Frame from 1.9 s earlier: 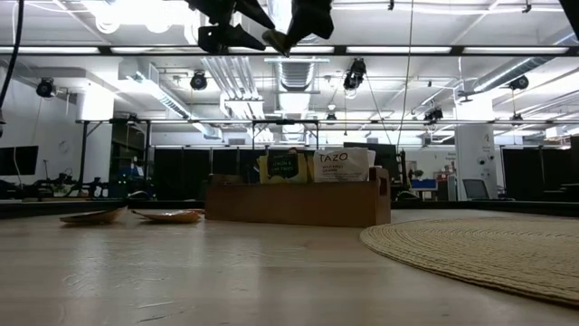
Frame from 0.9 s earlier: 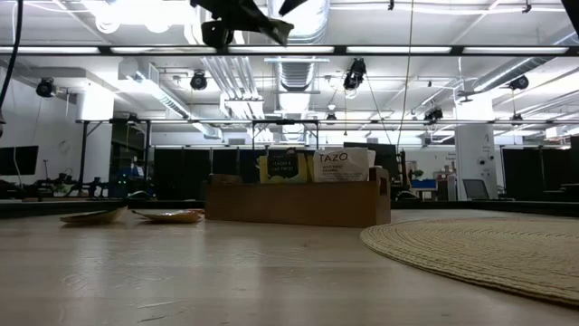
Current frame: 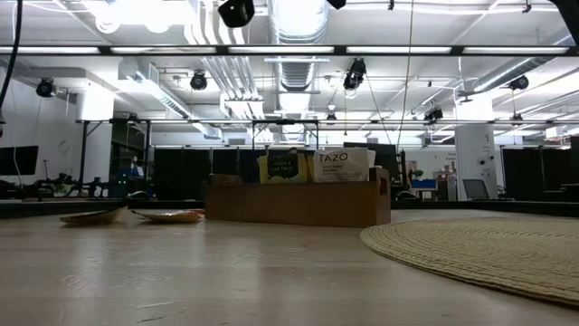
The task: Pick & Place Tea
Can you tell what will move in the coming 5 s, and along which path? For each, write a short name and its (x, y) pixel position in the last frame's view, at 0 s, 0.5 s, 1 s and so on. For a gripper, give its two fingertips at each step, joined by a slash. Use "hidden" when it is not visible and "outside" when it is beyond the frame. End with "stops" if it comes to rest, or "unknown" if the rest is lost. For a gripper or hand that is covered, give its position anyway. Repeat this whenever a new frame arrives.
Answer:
yellow lemon tea packet: hidden hidden hidden hidden hidden (302, 7) (301, 10) (298, 14) (296, 18) (293, 24) (295, 62)
robot's left gripper: outside outside outside outside outside (287, 7)/outside (292, 15)/outside (294, 5)/(294, 3) (290, 6)/(290, 6) (282, 13)/(282, 13) (288, 52)/(288, 52)
robot's right gripper: outside outside outside outside outside (307, 1)/(307, 1) (306, 7)/(306, 7) (305, 13)/(305, 13) (302, 3)/(301, 6) outside outside

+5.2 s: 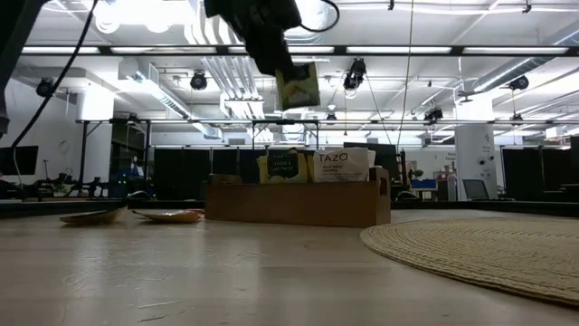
yellow lemon tea packet: (298, 86) (304, 125) (303, 153) (300, 171) stops
robot's left gripper: (293, 72)/(293, 72) (300, 108)/(300, 108) (299, 139)/(299, 139) (298, 154)/(298, 154) (301, 158)/(293, 156) (310, 127)/(301, 123) (268, 98)/(261, 90) (223, 99)/(223, 95) (216, 118)/(219, 115) (206, 135)/(213, 133) (200, 163)/(207, 163)
robot's right gripper: outside outside outside outside outside outside outside outside/(340, 7) (332, 2)/(333, 15) (354, 16)/(355, 31) (357, 9)/(359, 25)

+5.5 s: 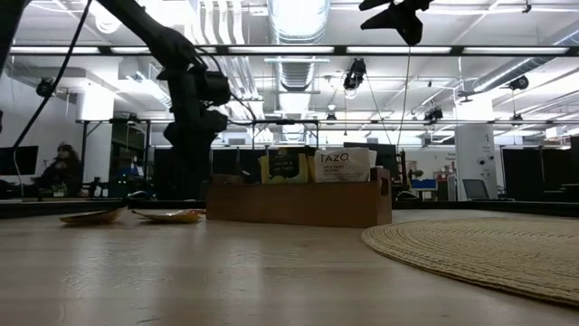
red tea packet: (193, 212) (194, 212) (194, 212) (196, 210) (198, 207) (213, 158) (235, 129) (253, 125) (254, 146) (252, 167) (249, 173)
robot's left gripper: (194, 170)/(204, 168) (185, 189)/(198, 189) (190, 205)/(203, 207) (190, 215)/(194, 216) (194, 202)/(194, 202) (209, 156)/(209, 156) (243, 113)/(243, 113) (257, 118)/(257, 118) (256, 135)/(256, 135) (257, 156)/(257, 156) (254, 159)/(254, 160)
robot's right gripper: (357, 10)/(360, 26) (357, 10)/(360, 26) (357, 10)/(360, 26) (357, 9)/(359, 25) (357, 13)/(360, 27) outside/(364, 9) outside outside stops

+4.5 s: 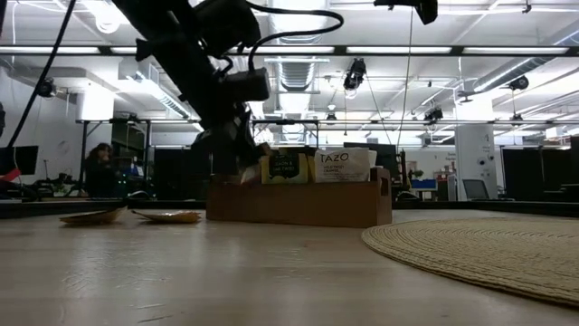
red tea packet: (252, 167) (249, 173) (247, 179) (247, 183) stops
red tea packet: (174, 215) (174, 215) (174, 215) (174, 215) (174, 215) (174, 215) (174, 215) (174, 215) (174, 215) (175, 213) (190, 179)
robot's left gripper: (257, 156)/(257, 156) (254, 159)/(254, 160) (256, 159)/(254, 165) (265, 144)/(263, 153) (250, 113)/(250, 120) (203, 133)/(205, 133) (178, 169)/(180, 169) (175, 193)/(176, 194) (173, 214)/(173, 217) (174, 223)/(174, 223) (189, 190)/(189, 190)

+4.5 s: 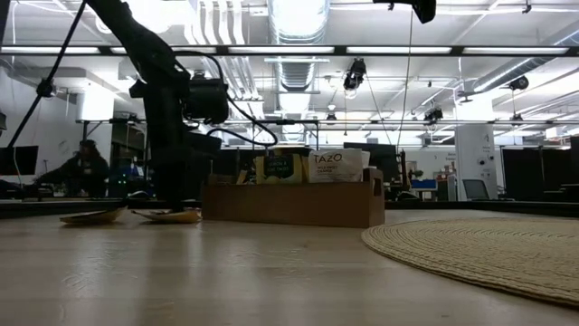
red tea packet: (175, 213) (190, 179) (205, 145) (234, 132) (252, 132) (253, 149) (252, 158) (252, 162) (249, 166) (245, 185) (244, 189)
robot's left gripper: (174, 223)/(174, 223) (189, 190)/(189, 190) (208, 138)/(208, 138) (238, 112)/(238, 112) (250, 122)/(250, 122) (250, 142)/(250, 142) (251, 146)/(251, 146) (250, 151)/(251, 151) (246, 155)/(247, 154) (244, 156)/(247, 156) (229, 143)/(232, 142)

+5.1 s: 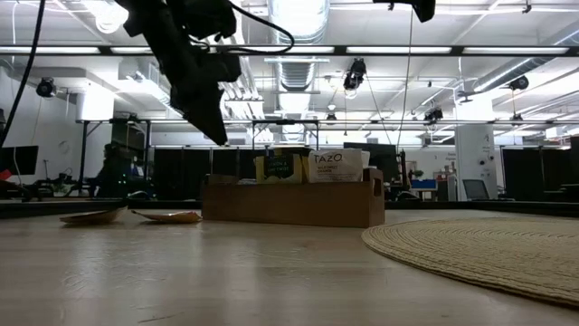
robot's left gripper: (223, 139)/(225, 138) (202, 143)/(204, 141) (174, 142)/(178, 134) (117, 150)/(115, 140) (134, 173)/(117, 169) (137, 193)/(119, 196) (136, 195)/(114, 197) (149, 184)/(121, 179) (144, 177)/(111, 172) (99, 163)/(116, 156) (111, 180)/(138, 180)

